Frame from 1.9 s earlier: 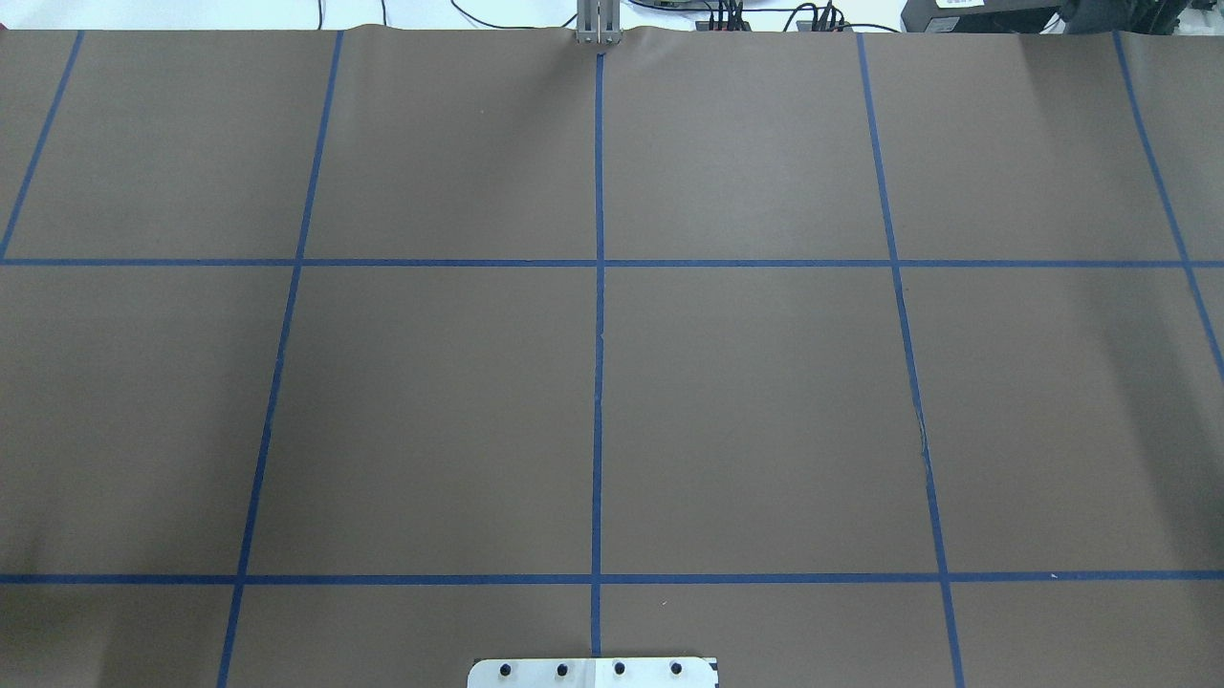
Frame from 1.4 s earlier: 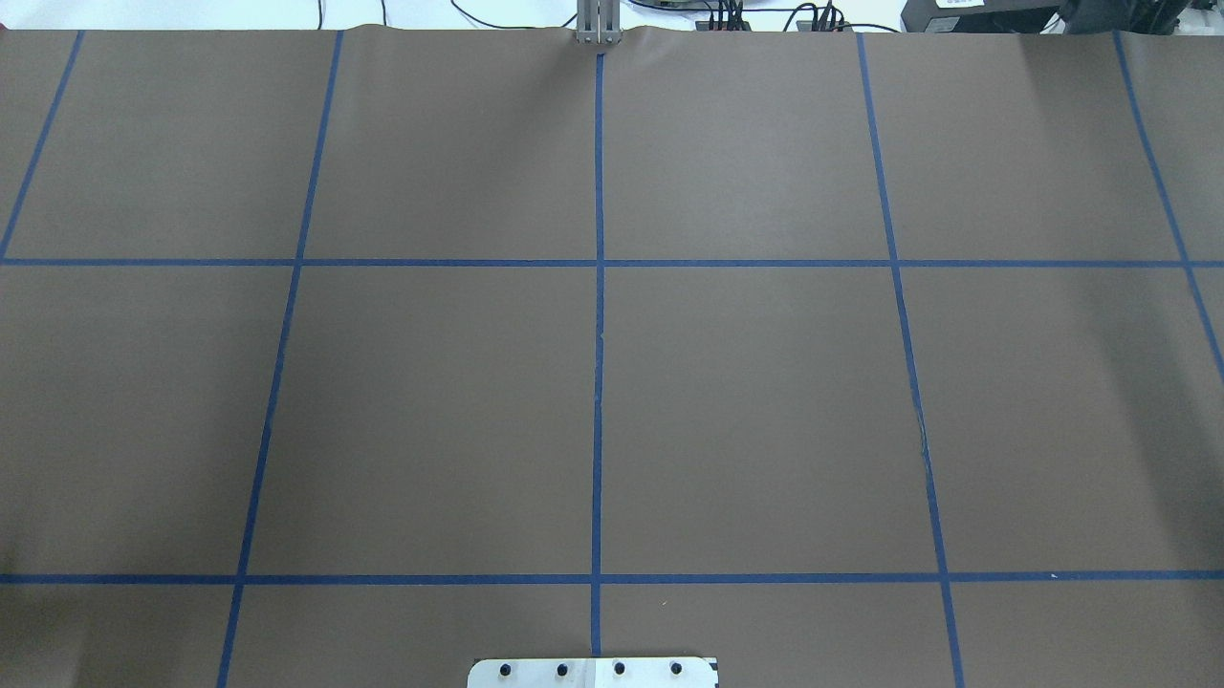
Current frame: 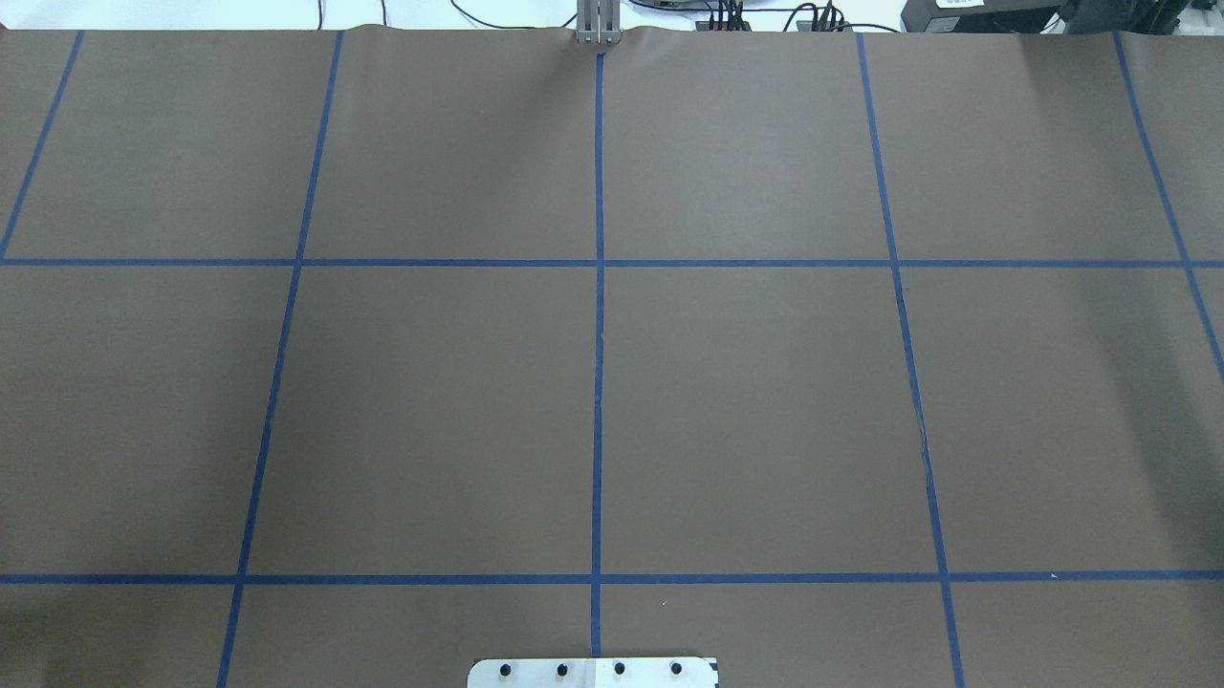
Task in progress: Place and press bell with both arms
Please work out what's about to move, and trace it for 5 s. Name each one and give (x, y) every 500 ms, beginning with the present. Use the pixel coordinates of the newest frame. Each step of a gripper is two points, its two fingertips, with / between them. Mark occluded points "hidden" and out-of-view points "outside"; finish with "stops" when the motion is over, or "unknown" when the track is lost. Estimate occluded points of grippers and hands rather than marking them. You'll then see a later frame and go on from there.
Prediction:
light blue bell: hidden hidden hidden hidden hidden hidden hidden hidden hidden (453, 170) (492, 193)
robot's left gripper: outside outside outside outside outside outside outside outside/(21, 266) (154, 175)/(219, 164) (374, 165)/(426, 164) (488, 183)/(536, 186)

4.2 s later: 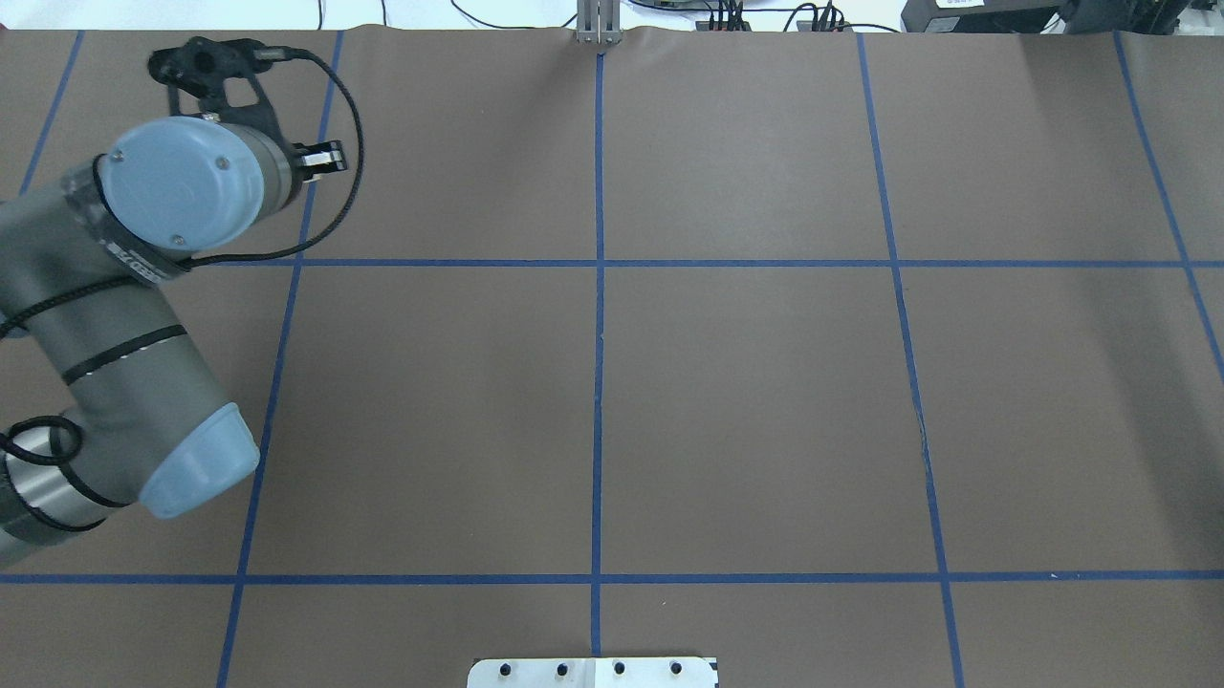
light blue bell: hidden (453, 170) (521, 209) (582, 243) (596, 260) (601, 266) (610, 266) (607, 276) (604, 286) stops
robot's left gripper: (258, 169)/(317, 161) (427, 166)/(477, 168) (511, 200)/(559, 204) (565, 235)/(612, 238) (577, 247)/(623, 251) (580, 256)/(625, 260) (590, 253)/(637, 257) (583, 249)/(650, 255) (569, 186)/(637, 193) (448, 133)/(514, 142) (269, 115)/(334, 124)
robot's right gripper: outside outside outside outside outside outside outside outside outside outside (1126, 185)/(1195, 181)

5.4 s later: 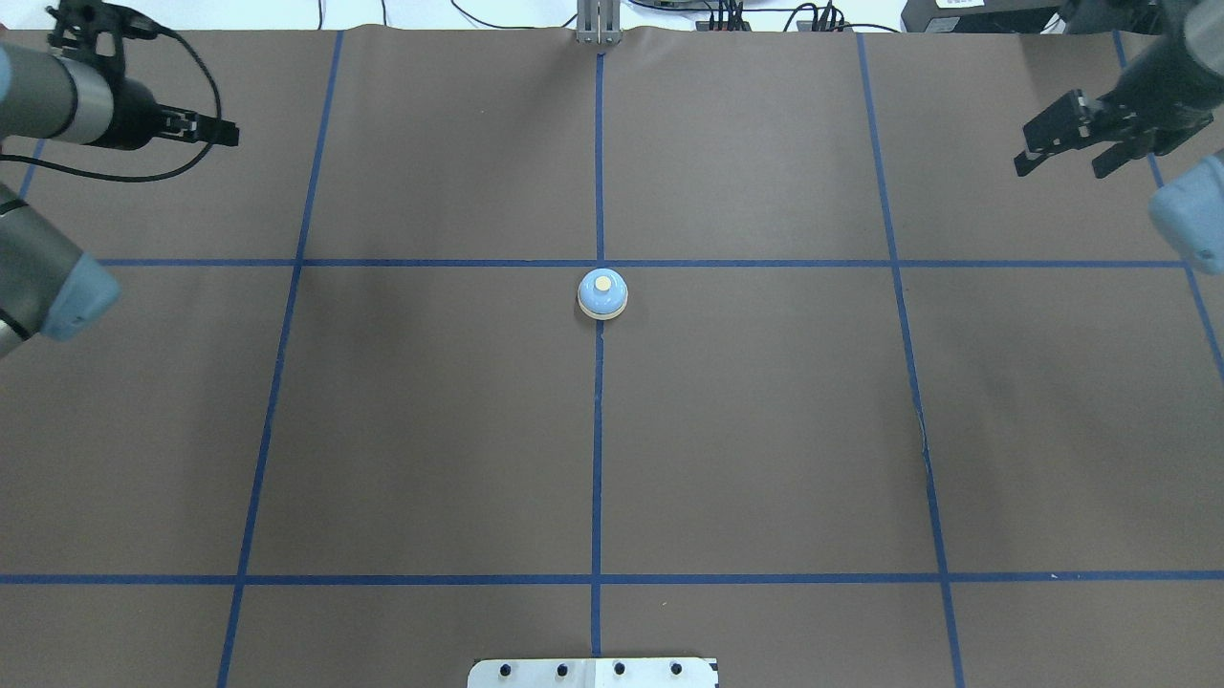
robot's left gripper: (111, 130)/(178, 146) outside outside outside outside outside outside outside outside outside outside
robot's right gripper: (973, 172)/(1046, 176) (843, 211)/(918, 217) (736, 234)/(807, 243) (672, 254)/(696, 257) (623, 260)/(623, 260) (606, 271)/(606, 271) (604, 276)/(604, 276) (605, 280)/(605, 280) (608, 281)/(608, 281) (608, 282)/(608, 282) (603, 238)/(603, 238)

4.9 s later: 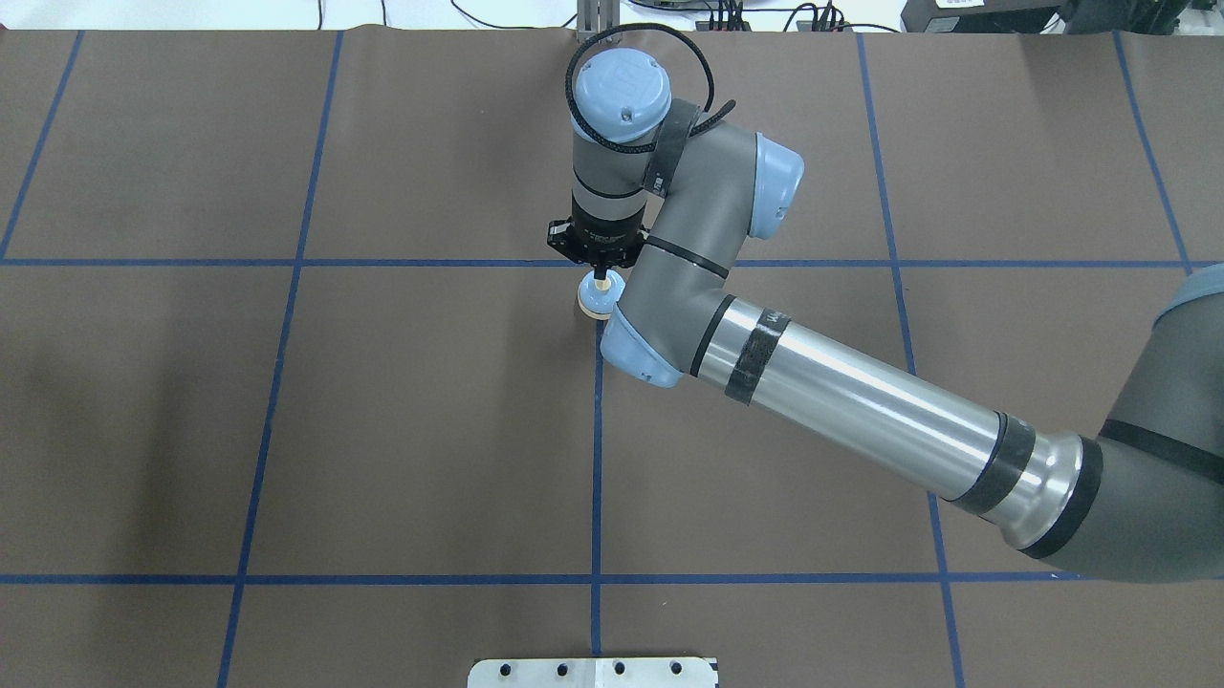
robot's right gripper: (598, 256)/(598, 256) (666, 197)/(706, 204) (837, 179)/(919, 177) (1053, 186)/(1130, 174) outside outside outside outside outside stops

